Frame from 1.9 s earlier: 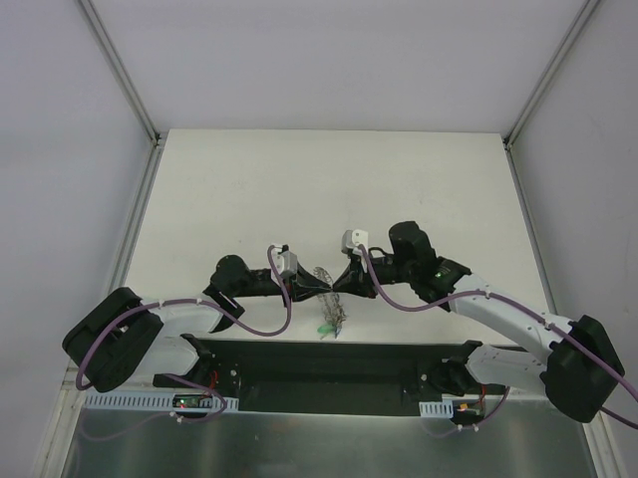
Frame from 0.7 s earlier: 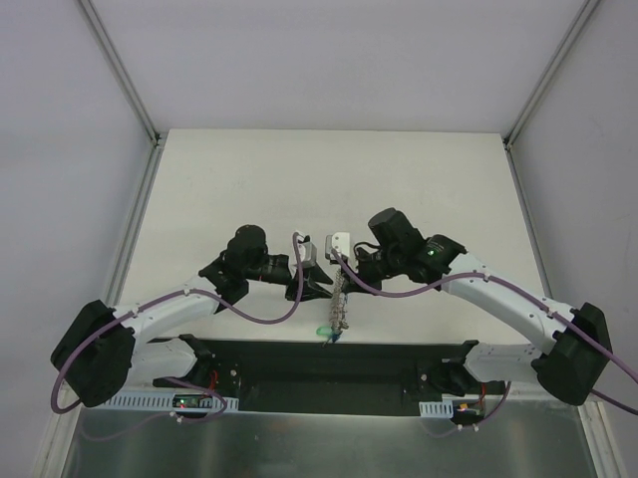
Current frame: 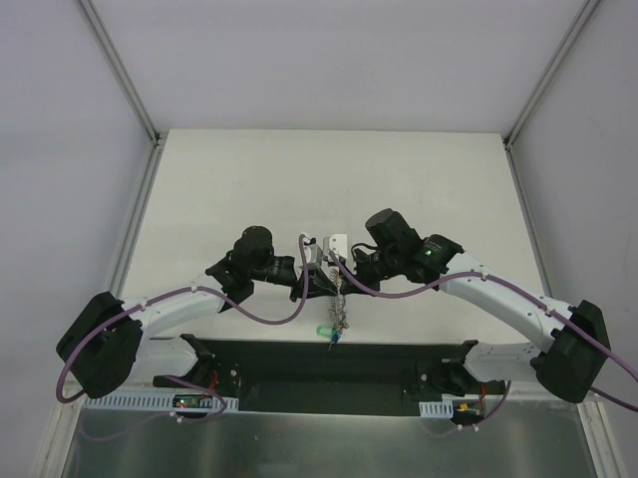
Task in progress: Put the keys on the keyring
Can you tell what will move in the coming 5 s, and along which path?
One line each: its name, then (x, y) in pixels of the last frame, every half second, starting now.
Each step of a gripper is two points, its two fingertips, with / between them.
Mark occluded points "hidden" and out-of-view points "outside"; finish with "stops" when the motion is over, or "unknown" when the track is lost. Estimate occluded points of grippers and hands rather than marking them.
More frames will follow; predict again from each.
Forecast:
robot's right gripper: (341, 291)/(341, 291) (349, 283)/(351, 274) (343, 285)/(345, 277) (341, 285)/(342, 277) (338, 290)/(338, 284) (338, 289)/(338, 289) (339, 284)/(339, 284) (341, 288)/(341, 288) (340, 287)/(340, 287) stops

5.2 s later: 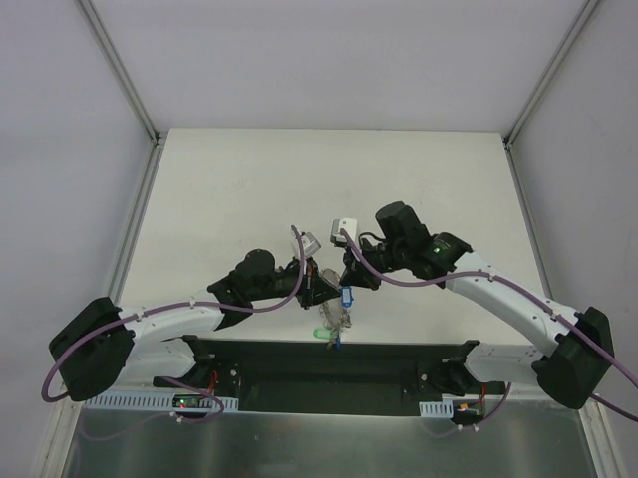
key with green tag: (322, 334) (323, 334) (322, 334) (322, 334) (324, 334) (325, 333) (327, 331) (335, 328) stops
second key with blue tag: (337, 342) (338, 339) (337, 340) (337, 339) (337, 337) (335, 335) (336, 332) (347, 328) stops
robot's left gripper: (341, 291)/(341, 291) (338, 289)/(338, 289) (337, 288)/(337, 289) (336, 287)/(336, 288) (334, 287)/(334, 288) (330, 286)/(331, 287) (328, 277)/(332, 286) (331, 270)/(336, 285) (338, 276)/(343, 286) (342, 280)/(345, 284) (343, 280)/(343, 280)
robot's right gripper: (340, 282)/(340, 282) (356, 279)/(356, 279) (345, 276)/(350, 268) (338, 280)/(342, 272) (336, 284)/(337, 282) (339, 286)/(339, 286) (342, 281)/(342, 281) (342, 279)/(342, 279) stops

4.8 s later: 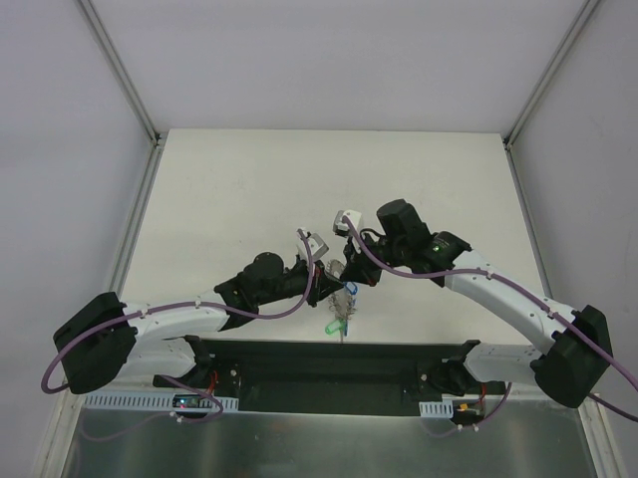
metal keyring disc: (339, 290) (340, 285) (331, 287) (337, 292) (336, 294) (336, 293) (340, 285) (384, 241) (362, 265) (360, 270) (360, 270)
key with blue tag: (351, 288) (347, 283) (344, 293) (345, 296) (346, 295) (346, 295) (352, 285) (395, 253) (365, 283) (357, 278) (357, 278)
key with green tag: (333, 327) (339, 321) (332, 321) (333, 333) (334, 335) (334, 335) (334, 322) hidden (383, 297) stops
second key with blue tag: (346, 328) (349, 319) (344, 319) (357, 327) (360, 329) (360, 329) (355, 322) (398, 262) (352, 292) stops
robot's left gripper: (344, 281)/(344, 282) (341, 276)/(341, 276) (333, 279)/(333, 279) (331, 278)/(333, 281) (337, 274)/(347, 287) (322, 285)/(333, 295) (304, 266)/(317, 275) (276, 251)/(298, 262) (244, 248)/(276, 260) (232, 239)/(268, 252) (225, 238)/(261, 248)
robot's right gripper: (341, 278)/(341, 278) (347, 269)/(347, 269) (349, 272)/(349, 272) (348, 270)/(349, 267) (367, 277)/(380, 270) (359, 286)/(369, 282) (366, 276)/(366, 276) (384, 228)/(384, 228) (333, 284)/(337, 277) (350, 266)/(361, 258) (354, 270)/(366, 263)

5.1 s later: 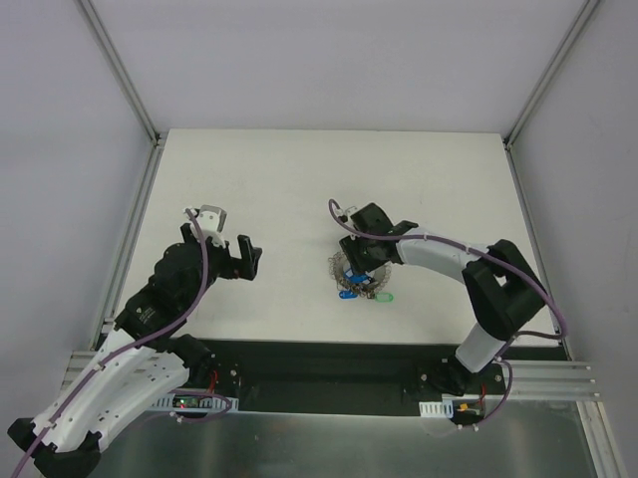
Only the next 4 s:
key with blue tag: (357, 278) (346, 275) (348, 268) (350, 264) stops
robot's left gripper: (224, 238)/(261, 247) (222, 237)/(258, 246) (223, 238)/(258, 245) (226, 240)/(260, 248) (228, 241)/(262, 249) (230, 242)/(263, 250) (226, 241)/(261, 248) (188, 234)/(226, 230) (176, 234)/(215, 228)
robot's right gripper: (353, 271)/(366, 264) (342, 267)/(350, 261) (355, 253)/(366, 248) (340, 251)/(358, 249) (342, 257)/(351, 257) (350, 250)/(350, 249) (381, 218)/(400, 219) (464, 217)/(504, 232) (490, 243)/(530, 261)

